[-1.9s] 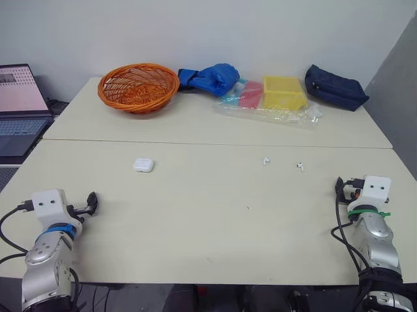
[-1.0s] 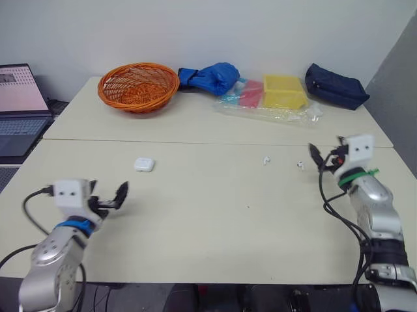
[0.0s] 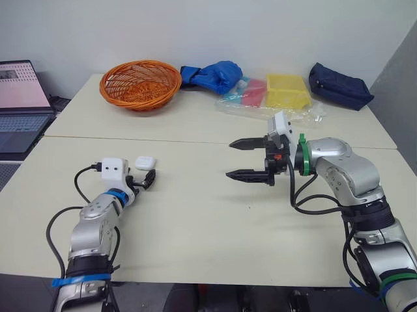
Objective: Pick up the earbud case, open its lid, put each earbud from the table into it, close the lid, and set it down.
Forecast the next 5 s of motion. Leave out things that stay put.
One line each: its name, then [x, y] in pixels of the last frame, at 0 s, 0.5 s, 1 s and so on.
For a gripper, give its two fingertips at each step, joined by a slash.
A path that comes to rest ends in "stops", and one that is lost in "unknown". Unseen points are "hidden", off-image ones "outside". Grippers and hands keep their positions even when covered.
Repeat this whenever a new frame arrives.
white earbud case: [144, 164] [144, 164] [144, 162] [202, 148] [208, 144] [210, 141] [210, 140] [212, 139] [215, 139] [219, 139] [222, 139]
left gripper: [128, 168]/[154, 170] [134, 163]/[157, 165] [134, 162]/[155, 164] [199, 136]/[207, 159] [208, 132]/[211, 157] [209, 129]/[212, 155] [210, 128]/[213, 153] [212, 127]/[214, 152] [210, 127]/[213, 156] [207, 127]/[211, 160] [204, 127]/[210, 164]
right gripper: [225, 174]/[229, 146] [226, 170]/[231, 143] [227, 171]/[233, 144] [220, 146]/[226, 127] [204, 157]/[212, 139] [194, 153]/[205, 137] [199, 147]/[205, 138] [195, 152]/[206, 138] [198, 152]/[208, 139] [203, 150]/[211, 140] [208, 149]/[214, 141]

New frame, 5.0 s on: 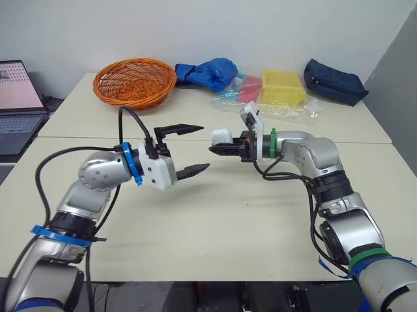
white earbud case: [222, 139] [219, 146] [215, 154] [212, 156] [210, 156] [209, 157] [209, 157] [208, 158] [209, 157] [209, 156] [207, 151]
left gripper: [204, 127]/[210, 164] [203, 133]/[206, 160] [202, 138]/[202, 155] [205, 142]/[204, 157] [207, 146]/[207, 162] [207, 149]/[207, 166] [208, 148]/[207, 165] [210, 145]/[207, 164] [208, 145]/[207, 163] [205, 146]/[207, 160] [202, 145]/[206, 155]
right gripper: [208, 149]/[214, 141] [207, 156]/[212, 147] [205, 162]/[210, 153] [202, 165]/[208, 155] [201, 165]/[207, 156] [200, 165]/[206, 156] [200, 166]/[206, 157] [200, 166]/[205, 157] [201, 167]/[207, 155] [203, 170]/[211, 151] [214, 166]/[223, 141]

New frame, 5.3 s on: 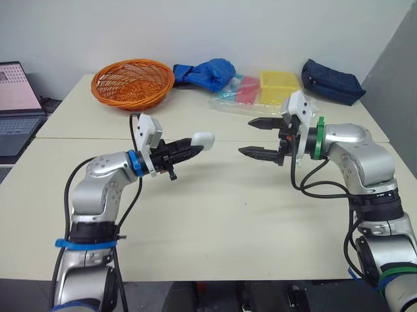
white earbud case: [203, 141] [209, 142] [214, 143] [211, 134] [184, 120] [178, 116] [178, 115] [182, 123] [182, 127] stops
white earbud: hidden hidden [265, 157] [265, 157] [265, 157] [265, 157] hidden [306, 192] [331, 199] [342, 202] [344, 202]
left gripper: [197, 140]/[203, 148] [203, 142]/[210, 150] [208, 143]/[215, 150] [205, 137]/[213, 143] [180, 124]/[191, 128] [174, 120]/[185, 124] [174, 119]/[185, 123] [178, 127]/[188, 130] [178, 131]/[188, 135] stops
right gripper: [238, 150]/[248, 123] [226, 147]/[234, 119] [217, 144]/[225, 115] [236, 129]/[248, 106] [249, 154]/[270, 144] [258, 158]/[272, 152] [260, 158]/[267, 154] [291, 186]/[293, 180] [327, 203]/[327, 196] [338, 209]/[339, 196] [340, 210]/[341, 195]

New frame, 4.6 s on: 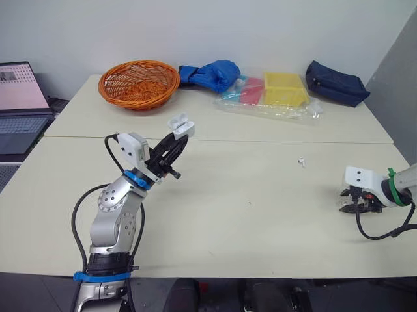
white earbud case: [182, 127] [183, 128] [183, 128] [182, 130] [189, 128] [194, 125] [196, 124] [198, 124] stops
white earbud: [343, 202] [345, 203] [346, 203] [346, 203] [251, 142] [193, 108] [192, 115] [192, 118] [194, 122] [197, 127] [197, 127]
left gripper: [179, 131]/[188, 135] [179, 132]/[189, 135] [180, 132]/[189, 136] [179, 134]/[189, 138] [185, 131]/[195, 135] [190, 129]/[200, 133] [193, 128]/[203, 132] [194, 128]/[204, 133] stops
right gripper: [339, 210]/[340, 195] [341, 210]/[342, 195] [343, 210]/[343, 197] [343, 208]/[343, 201] [246, 145]/[250, 139] [188, 110]/[194, 105] [186, 117]/[192, 112] [186, 120]/[192, 115] [188, 122]/[197, 115] [201, 118]/[214, 107] [250, 125]/[266, 113]

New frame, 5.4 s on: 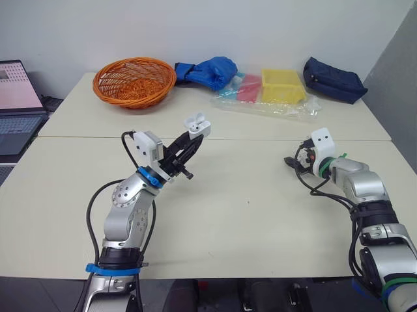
white earbud: [195, 128] [195, 128] [194, 127] [195, 129] [195, 132] [196, 132] [196, 132] [197, 133] [197, 131] [200, 129] [203, 128]
white earbud: [300, 161] [306, 176] [312, 191] [331, 200] [358, 204] [362, 207] [360, 209] [358, 212] [325, 202] [223, 111] [215, 109]
right gripper: [284, 159]/[303, 148] [295, 177]/[306, 167] [305, 194]/[308, 186] [325, 205]/[324, 194] [350, 212]/[348, 195] [357, 216]/[356, 201] [357, 217]/[356, 205] [357, 216]/[355, 209] [323, 206]/[323, 198] [217, 113]/[223, 107] [209, 110]/[216, 104]

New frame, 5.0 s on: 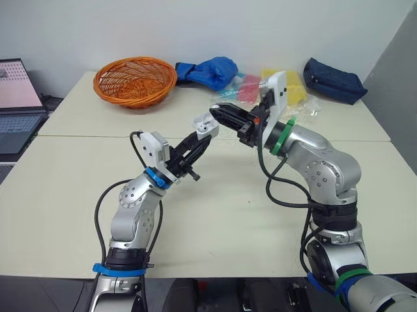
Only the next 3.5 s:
white earbud case: [206, 127] [208, 128] [209, 128] [212, 129] [228, 140] [231, 151] [228, 150] [229, 172]
white earbud: [203, 128] [206, 129] [206, 129] [208, 130] [223, 140] hidden hidden hidden
white earbud: [215, 109] [215, 116] [214, 123] [216, 126] [233, 138] hidden hidden hidden
left gripper: [201, 131]/[211, 135] [204, 132]/[214, 136] [204, 132]/[215, 136] [206, 132]/[217, 138] [220, 142]/[229, 150] [223, 150]/[232, 158] [220, 149]/[229, 155] [226, 170]/[231, 173]
right gripper: [209, 110]/[216, 104] [209, 117]/[215, 111] [210, 124]/[220, 115] [226, 97]/[235, 91] [231, 119]/[236, 115] [227, 138]/[231, 134] [238, 130]/[241, 120] [258, 185]/[258, 157]

